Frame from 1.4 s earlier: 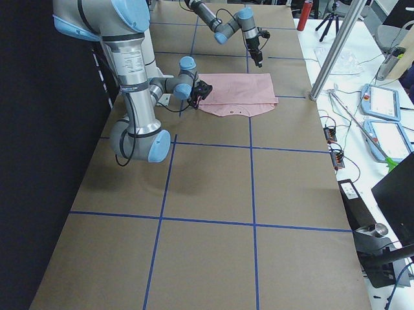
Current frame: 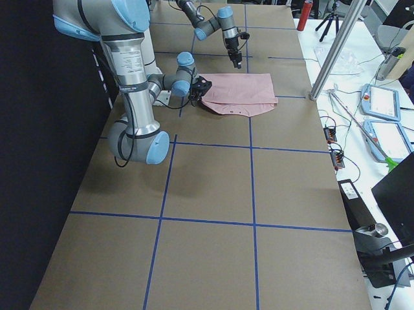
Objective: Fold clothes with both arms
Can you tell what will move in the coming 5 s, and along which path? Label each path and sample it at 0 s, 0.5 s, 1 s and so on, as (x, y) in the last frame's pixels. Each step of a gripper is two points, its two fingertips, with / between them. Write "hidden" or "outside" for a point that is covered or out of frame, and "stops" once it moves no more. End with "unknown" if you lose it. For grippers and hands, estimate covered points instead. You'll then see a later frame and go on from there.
pink shirt: (237, 94) (237, 94) (236, 94) (235, 94) (229, 94) (223, 93) (223, 93) (231, 94) (235, 95) stops
robot's left gripper: (233, 68)/(237, 69) (204, 72)/(207, 74) (197, 73)/(201, 75) (195, 74)/(198, 77) (195, 76)/(195, 76) (188, 67)/(188, 68) (193, 60)/(193, 60) (230, 63)/(230, 63) (244, 66)/(244, 66) (259, 68)/(260, 69) (262, 63)/(264, 65)
robot's right gripper: (200, 100)/(200, 100) (198, 99)/(198, 100) (198, 99)/(198, 100) (198, 99)/(198, 99) (198, 98)/(198, 99) (188, 96)/(188, 97) (196, 90)/(196, 90) (238, 89)/(237, 89) (252, 93)/(251, 93) (268, 96)/(263, 101) (282, 96)/(273, 107)

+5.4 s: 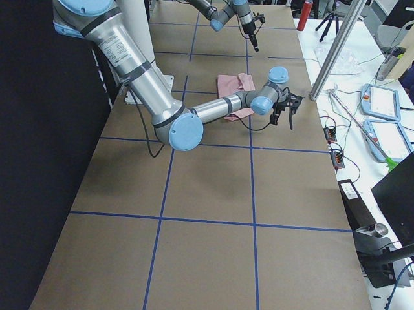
robot's left gripper: (257, 51)/(258, 53) (258, 22)/(257, 24) outside/(255, 1) outside outside outside outside outside stops
robot's right gripper: (283, 110)/(275, 123) (287, 151)/(286, 168) (284, 182)/(287, 204) (260, 201)/(264, 224) (246, 186)/(249, 209) (235, 186)/(236, 209) (229, 190)/(229, 212) (228, 189)/(229, 211) (226, 188)/(227, 210) stops

